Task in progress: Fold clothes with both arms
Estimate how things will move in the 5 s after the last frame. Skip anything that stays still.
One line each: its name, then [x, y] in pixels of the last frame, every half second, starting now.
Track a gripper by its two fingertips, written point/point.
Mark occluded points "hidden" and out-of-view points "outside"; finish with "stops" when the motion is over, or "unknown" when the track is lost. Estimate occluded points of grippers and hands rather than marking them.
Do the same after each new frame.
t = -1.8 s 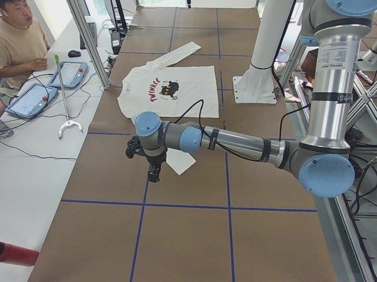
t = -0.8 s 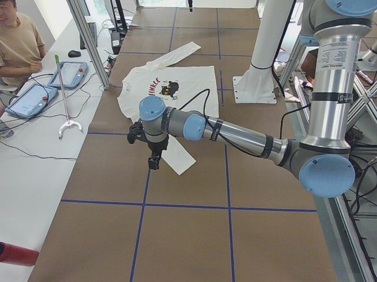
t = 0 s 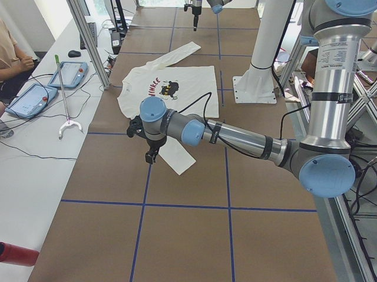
robot's right gripper: [195, 32]/[196, 29] [190, 41]/[192, 37] [191, 44]/[193, 40] [192, 44]/[193, 43] [192, 44]/[192, 44] [192, 44]/[192, 43] [191, 44]/[193, 41] [191, 44]/[192, 42] [191, 44]/[192, 43] [191, 43]/[191, 43] [180, 47]/[180, 47]

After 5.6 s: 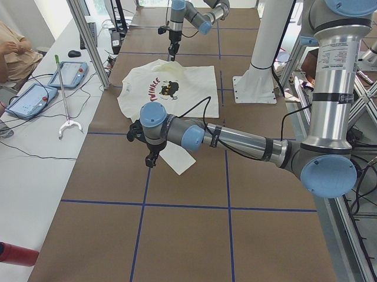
robot's left gripper: [154, 164]/[163, 147] [154, 164]/[163, 147] [153, 164]/[163, 147] [153, 157]/[163, 141] [163, 157]/[169, 141] [171, 165]/[176, 149] [178, 168]/[181, 154] [181, 175]/[183, 162] [181, 177]/[183, 165] [180, 175]/[182, 167] [180, 167]/[181, 166]
robot's right gripper: [173, 63]/[173, 63] [172, 89]/[172, 89] [173, 101]/[173, 100] [171, 106]/[172, 104] [170, 99]/[174, 95] [170, 73]/[175, 70] [174, 54]/[178, 51] stops

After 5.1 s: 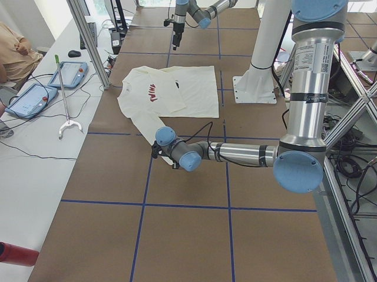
cream long-sleeve shirt: [165, 100] [165, 98] [165, 96] [165, 95] [166, 93] stops
robot's left gripper: [181, 163]/[181, 162] [180, 139]/[180, 139] [167, 97]/[167, 97] [175, 70]/[175, 70] [176, 62]/[176, 61] [172, 62]/[172, 62] [175, 63]/[175, 61] [173, 68]/[173, 58] [168, 82]/[169, 72] [166, 87]/[167, 77] [166, 89]/[167, 78]
robot's right gripper: [174, 51]/[178, 48] [176, 49]/[179, 46] [180, 42]/[182, 38] [180, 38]/[182, 34] [180, 36]/[183, 32] [181, 36]/[183, 32] [181, 36]/[183, 32] [184, 40]/[186, 37] [195, 55]/[199, 51] [207, 64]/[211, 61] [210, 68]/[214, 64]

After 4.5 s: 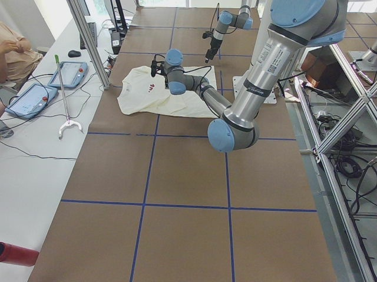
robot's left gripper: [166, 87]/[167, 77] [166, 88]/[167, 78] [166, 88]/[167, 78] [166, 89]/[167, 78] [166, 88]/[167, 78] [172, 96]/[171, 86] [196, 112]/[194, 102] [212, 117]/[208, 109] [218, 119]/[213, 111] [217, 118]/[215, 114] [217, 113]/[217, 113]
robot's right gripper: [206, 64]/[211, 60] [210, 68]/[214, 64] [210, 69]/[214, 65] [211, 69]/[214, 66] [213, 69]/[214, 68] [214, 67]/[214, 67] stops

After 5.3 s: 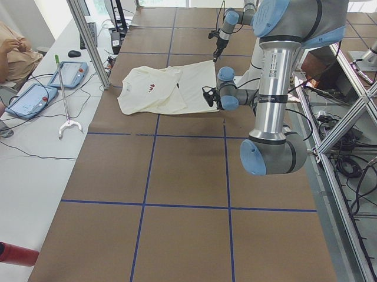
cream long-sleeve shirt: [167, 89] [174, 86] [179, 83] [173, 85] [168, 85] [165, 86] [164, 86] stops
robot's left gripper: [218, 108]/[218, 108] [226, 96]/[226, 95] [227, 84]/[226, 84] [196, 79]/[196, 79] [173, 85]/[173, 85] [159, 95]/[159, 94] [152, 102]/[152, 102] [150, 105]/[150, 105] [144, 106]/[143, 102] [148, 99]/[147, 92] [153, 97]/[152, 90]
robot's right gripper: [214, 62]/[214, 62] [225, 54]/[225, 54] [221, 48]/[221, 48] [200, 44]/[200, 44] [178, 47]/[178, 47] [163, 53]/[163, 53] [157, 58]/[157, 58] [156, 59]/[156, 59] [155, 60]/[156, 60] [161, 57]/[165, 53] [176, 59]/[182, 56]

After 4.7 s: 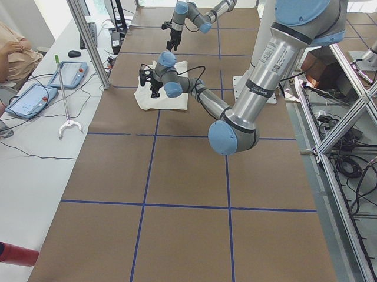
cream long-sleeve shirt: [162, 86] [162, 86] [162, 86] [162, 86] [163, 85] [172, 80] [191, 74] [195, 73] [197, 73] stops
robot's left gripper: [152, 98]/[151, 91] [153, 97]/[152, 90] [153, 96]/[153, 90] [153, 97]/[152, 90] [153, 97]/[152, 90] [154, 95]/[153, 88] [160, 90]/[159, 83] [175, 90]/[173, 82] [189, 93]/[185, 87] [193, 100]/[190, 95] [192, 101]/[190, 97]
robot's right gripper: [168, 55]/[174, 52] [180, 63]/[186, 59] [182, 65]/[188, 61] [184, 65]/[186, 63] [186, 62]/[186, 62] [199, 52]/[199, 52] [225, 52]/[225, 52] [230, 54]/[232, 51] [200, 48]/[207, 44] [189, 45]/[196, 42] [189, 45]/[195, 42]

